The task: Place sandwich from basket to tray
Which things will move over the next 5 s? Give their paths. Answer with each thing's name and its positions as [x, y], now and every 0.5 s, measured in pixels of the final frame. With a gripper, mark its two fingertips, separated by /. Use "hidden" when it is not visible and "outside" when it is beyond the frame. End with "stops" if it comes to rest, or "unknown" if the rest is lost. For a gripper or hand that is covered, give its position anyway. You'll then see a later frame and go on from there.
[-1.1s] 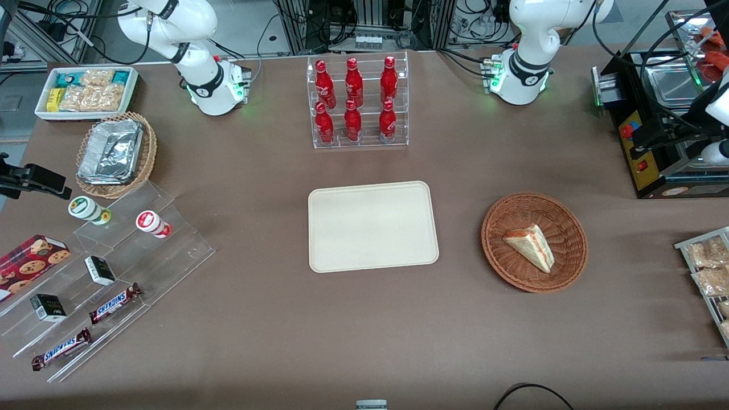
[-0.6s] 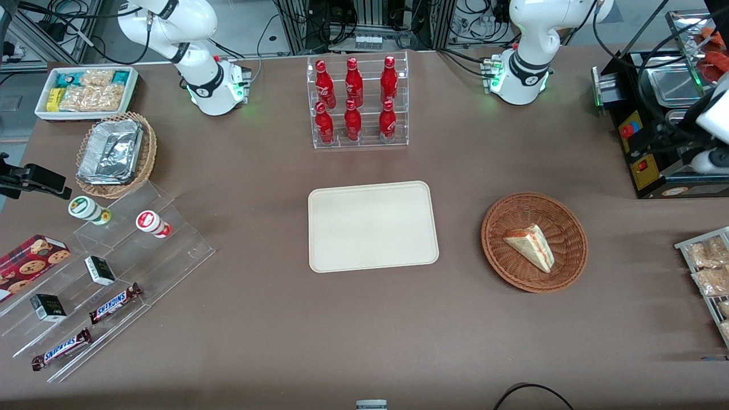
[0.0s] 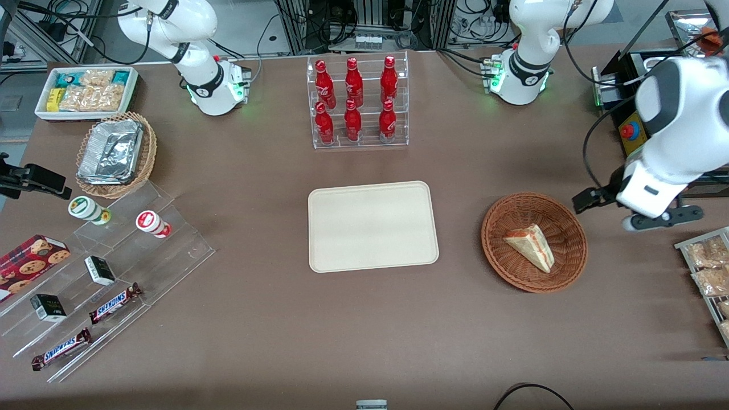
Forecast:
triangular sandwich: [531, 246] [531, 246] [531, 246] [531, 246] [496, 242] [461, 239] [405, 231] [371, 225] stops
gripper: [578, 210]/[616, 203] [539, 233]/[562, 213] [529, 244]/[549, 224] [520, 249]/[535, 233] [534, 240]/[542, 234] [463, 220]/[470, 218] [388, 207]/[395, 207] [367, 207]/[372, 207] [364, 210]/[375, 209] [357, 210]/[390, 206] [449, 202]/[489, 188]

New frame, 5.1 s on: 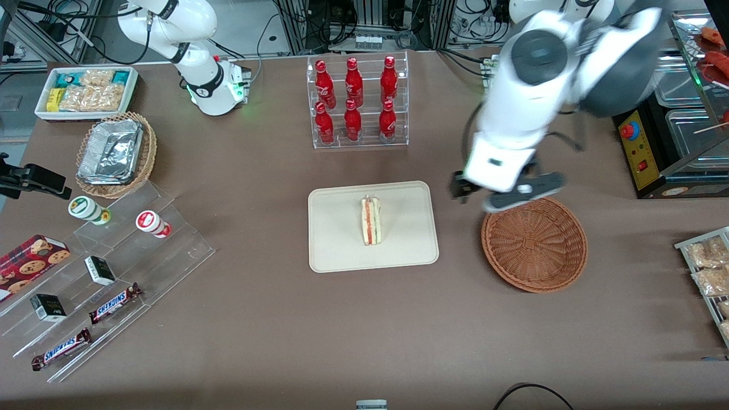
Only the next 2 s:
gripper: [465, 200]/[505, 186] [538, 179]/[582, 168] [609, 149]/[657, 145] [623, 154]/[671, 151] [630, 164]/[678, 160]

